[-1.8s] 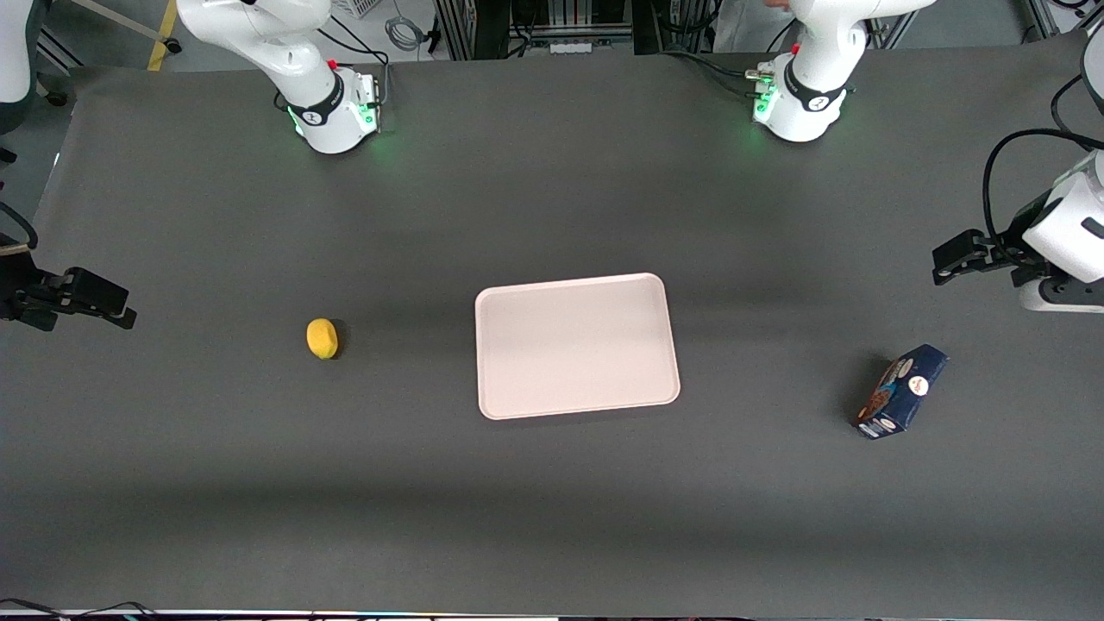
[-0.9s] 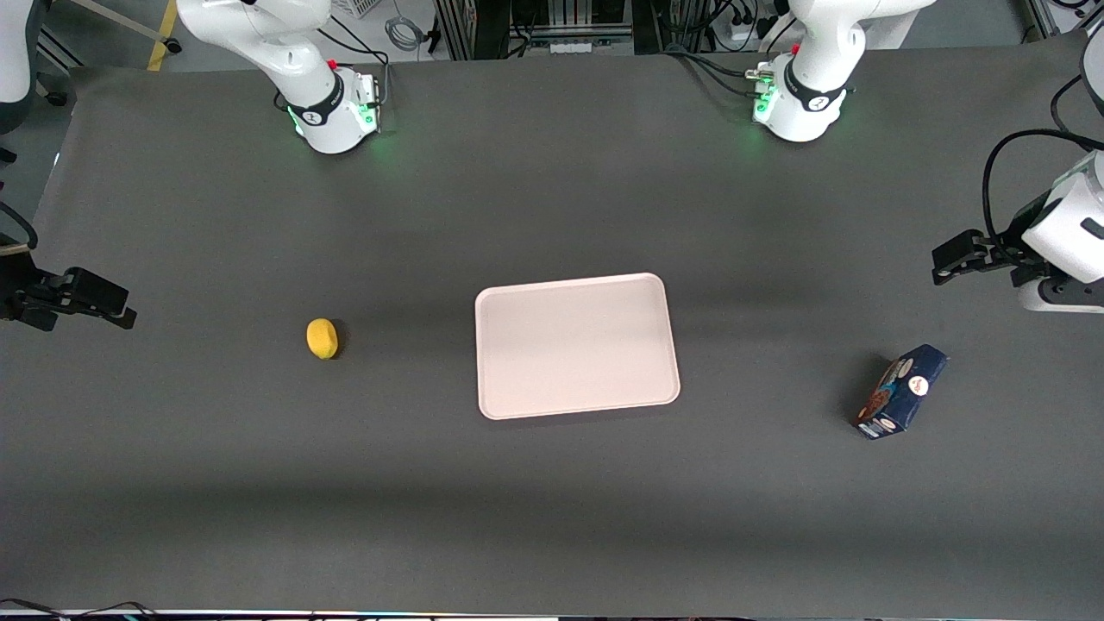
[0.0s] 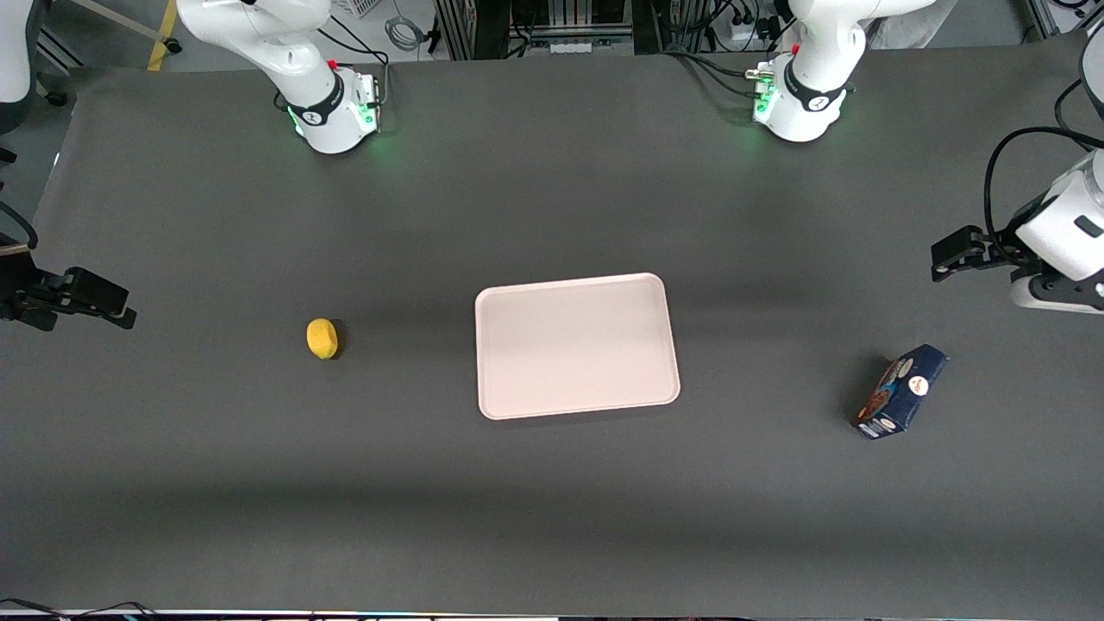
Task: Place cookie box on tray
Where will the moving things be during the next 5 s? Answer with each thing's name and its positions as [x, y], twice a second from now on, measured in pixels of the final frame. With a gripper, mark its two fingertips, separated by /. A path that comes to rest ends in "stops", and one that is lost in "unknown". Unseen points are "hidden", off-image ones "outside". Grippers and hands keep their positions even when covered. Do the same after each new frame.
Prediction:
right gripper: [935, 274]/[1011, 278] [936, 281]/[1005, 305] [936, 309]/[1001, 338] [908, 333]/[969, 361] [886, 350]/[946, 377] [876, 359]/[934, 385] [872, 367]/[930, 393] [867, 375]/[924, 399] [869, 378]/[921, 401] [878, 380]/[919, 399] [884, 382]/[916, 397]

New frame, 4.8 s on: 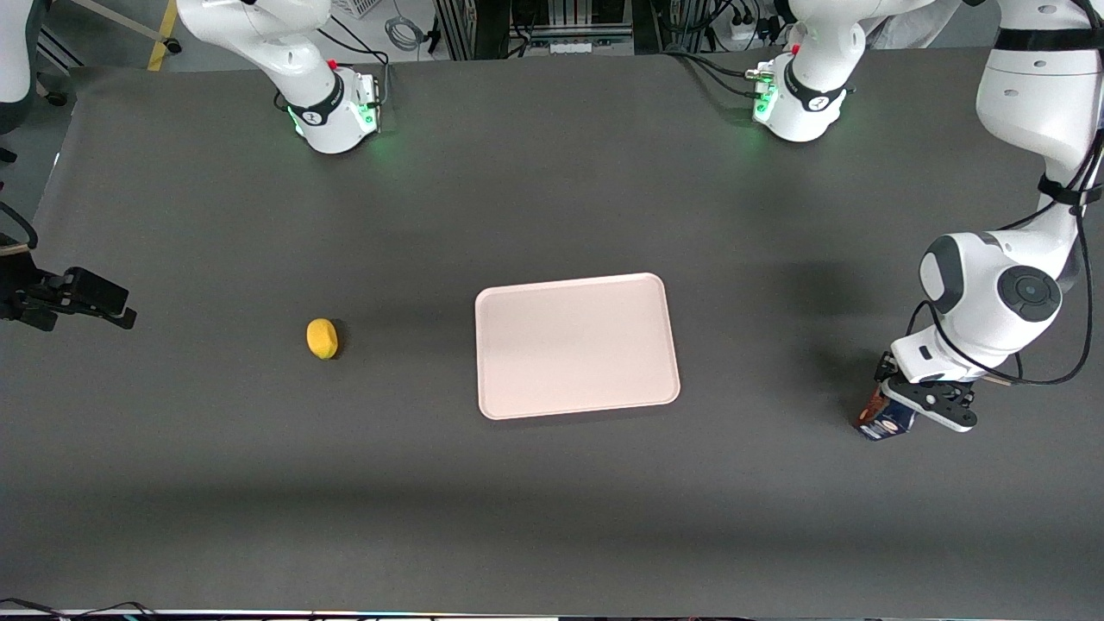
dark blue cookie box: [902, 392] [909, 395] [935, 396] [941, 382] [884, 354] [765, 315] [674, 307] [651, 315] [639, 320] stops
right gripper: [883, 381]/[916, 397] [891, 385]/[922, 399] [920, 386]/[954, 400] [926, 372]/[964, 384] [866, 344]/[908, 354] [748, 309]/[789, 308] [657, 305]/[691, 300] [635, 313]/[665, 307] [625, 318]/[653, 314] stops

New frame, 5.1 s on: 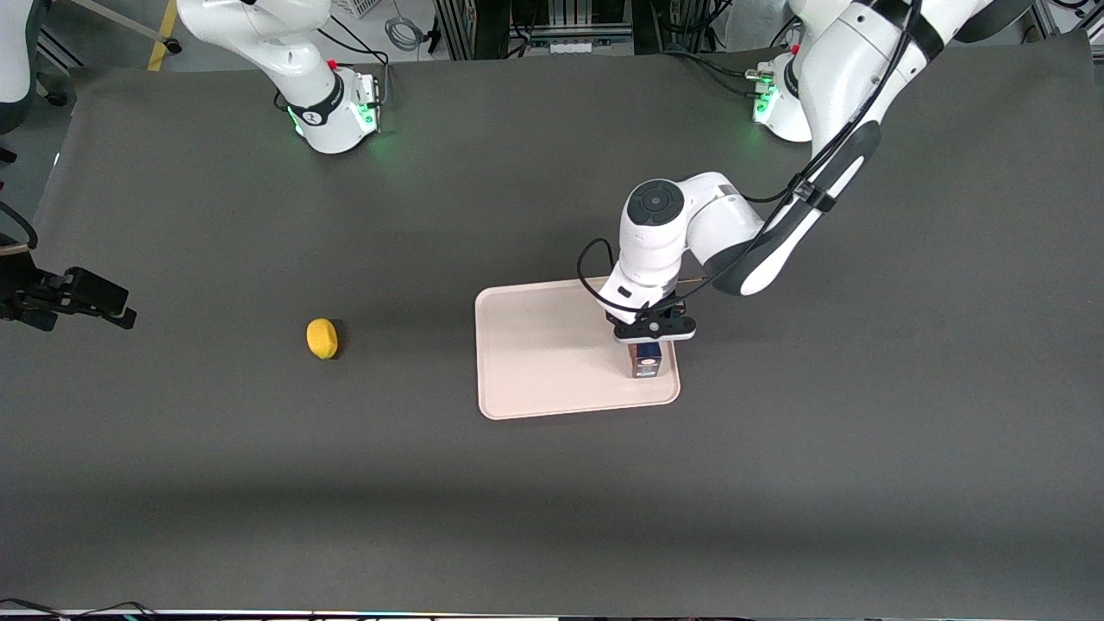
right gripper: [628, 326]/[656, 323] [621, 328]/[663, 325] [609, 330]/[674, 324] [611, 325]/[682, 321] [671, 311]/[750, 314] [825, 296]/[913, 306] [928, 279]/[1012, 281] [938, 264]/[1015, 263] [917, 255]/[992, 254] stops

